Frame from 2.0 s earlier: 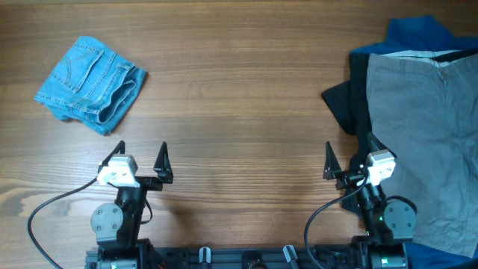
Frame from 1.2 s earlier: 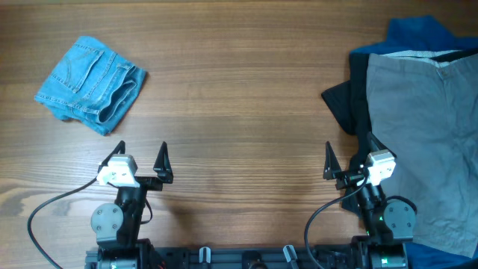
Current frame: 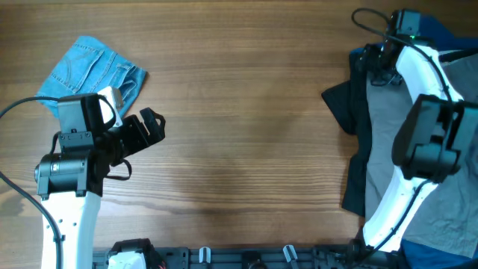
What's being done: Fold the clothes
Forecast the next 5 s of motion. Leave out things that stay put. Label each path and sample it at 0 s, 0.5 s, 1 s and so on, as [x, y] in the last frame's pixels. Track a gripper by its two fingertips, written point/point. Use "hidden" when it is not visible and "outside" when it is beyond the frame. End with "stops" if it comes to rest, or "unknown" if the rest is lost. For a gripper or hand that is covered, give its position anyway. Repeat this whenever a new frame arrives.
gray shorts: [427, 152] [427, 152] [381, 144] [335, 136] [271, 126] [211, 119] [202, 120] [207, 119] [215, 118] [215, 118] [239, 111]
folded blue jeans: [90, 84] [90, 84] [90, 84] [90, 84] [90, 84] [83, 85] [71, 87] stops
robot's left gripper: [129, 136]/[162, 120] [129, 135]/[162, 119] [114, 115]/[148, 102] [141, 92]/[167, 89] [254, 104]/[254, 104] [139, 97]/[140, 96] [138, 91]/[151, 87] [131, 97]/[152, 90] [117, 149]/[131, 141] [100, 155]/[110, 146] [107, 157]/[124, 144]
robot's right gripper: [362, 65]/[387, 76] [376, 70]/[381, 72] [309, 25]/[309, 25] [304, 36]/[344, 41] [324, 52]/[360, 63] [321, 79]/[350, 86] [280, 80]/[299, 83] [322, 47]/[340, 53] [268, 92]/[281, 93] [294, 142]/[296, 143] [322, 102]/[331, 106]

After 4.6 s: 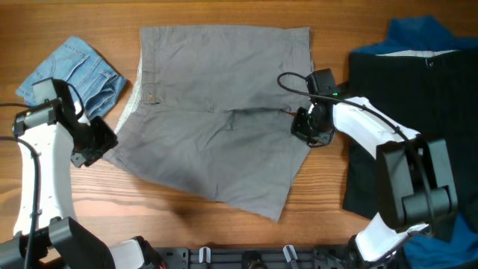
gray shorts: [215, 118] [245, 109] [245, 109] [245, 109] [245, 109] [232, 105] [228, 99] [229, 94] [229, 93] [241, 110] [246, 114]
robot's left gripper: [103, 154]/[115, 144] [120, 166]/[136, 153] [151, 172]/[152, 172] [151, 171]/[151, 171] [151, 170]/[151, 170] [130, 165]/[130, 165] [109, 140]/[109, 140] [118, 97]/[121, 95] [135, 135]/[147, 128] [145, 153]/[145, 153] [139, 103]/[158, 95]
robot's right gripper: [299, 136]/[301, 136] [323, 94]/[335, 99] [311, 153]/[327, 164] [314, 185]/[329, 201] [315, 190]/[328, 204] [327, 162]/[328, 162] [320, 67]/[321, 68] [304, 46]/[307, 47] [309, 103]/[335, 110] [314, 129]/[315, 129] [320, 84]/[343, 93]

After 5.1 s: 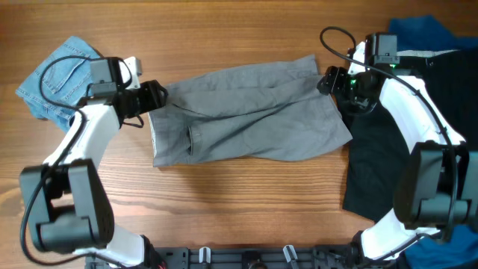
gray shorts: [247, 114] [245, 113] [239, 109] [236, 106] [235, 106] [234, 106] stops
robot's left gripper: [149, 98]/[166, 92] [156, 99]/[156, 99] [128, 108]/[133, 104] [165, 100]/[165, 100] [189, 108]/[189, 108] [161, 85]/[164, 84] [187, 135]/[189, 134] [186, 136]/[190, 135] [186, 135]/[190, 134] [151, 132]/[161, 128] [138, 142]/[160, 131]
robot's right gripper: [318, 86]/[341, 96] [313, 81]/[318, 85] [299, 48]/[303, 50] [302, 95]/[302, 95] [305, 117]/[305, 117] [304, 116]/[304, 117] [281, 72]/[282, 72] [287, 56]/[287, 57] [251, 58]/[251, 58] [294, 91]/[309, 97] [289, 105]/[310, 107]

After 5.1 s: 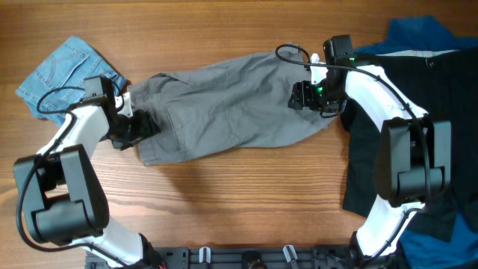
gray shorts: [230, 107] [194, 120] [191, 128] [213, 130] [213, 128] [219, 129] [255, 129] [246, 123] [239, 119] [243, 121] [246, 123]
robot's left gripper: [142, 139]/[160, 131] [143, 157]/[144, 157] [162, 99]/[162, 99] [222, 123]/[242, 122] [184, 106]/[189, 105] [183, 152]/[188, 150] [190, 145]/[199, 143] [225, 168]/[225, 168] [162, 91]/[165, 89] [183, 145]/[214, 132] [223, 138]/[243, 123]
robot's right gripper: [289, 105]/[310, 107] [295, 107]/[308, 109] [298, 95]/[311, 96] [298, 94]/[311, 96] [270, 99]/[275, 98] [239, 116]/[239, 116] [290, 117]/[291, 117] [297, 95]/[298, 96] [278, 106]/[281, 106] [284, 131]/[285, 131] [284, 131]/[284, 131]

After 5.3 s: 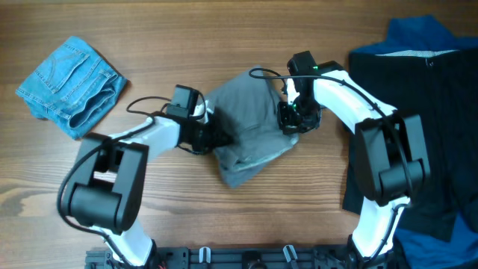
gray shorts: [249, 125] [144, 57] [108, 49] [93, 64] [80, 75] [78, 75] stops
robot's left gripper: [230, 142]/[231, 142] [141, 51]/[143, 51] [65, 84]/[79, 67] [57, 73]/[57, 73] [62, 82]/[77, 69] [31, 111]/[90, 102] [32, 113]/[90, 104] stops
robot's right gripper: [286, 132]/[286, 132] [293, 105]/[293, 105] [295, 111]/[295, 111] [296, 113]/[296, 113] [302, 92]/[302, 92] [365, 119]/[400, 112] [364, 164]/[415, 153] [351, 143]/[404, 127] [320, 147]/[361, 131] [310, 149]/[345, 137] [310, 149]/[345, 137]

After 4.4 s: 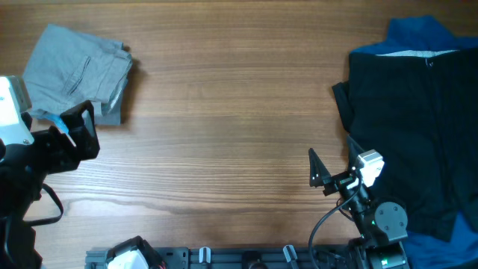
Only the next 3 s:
robot's left gripper: [31, 114]/[90, 104] [32, 114]/[90, 104] [71, 107]/[131, 118] [117, 133]/[164, 145] [136, 140]/[175, 150] stops

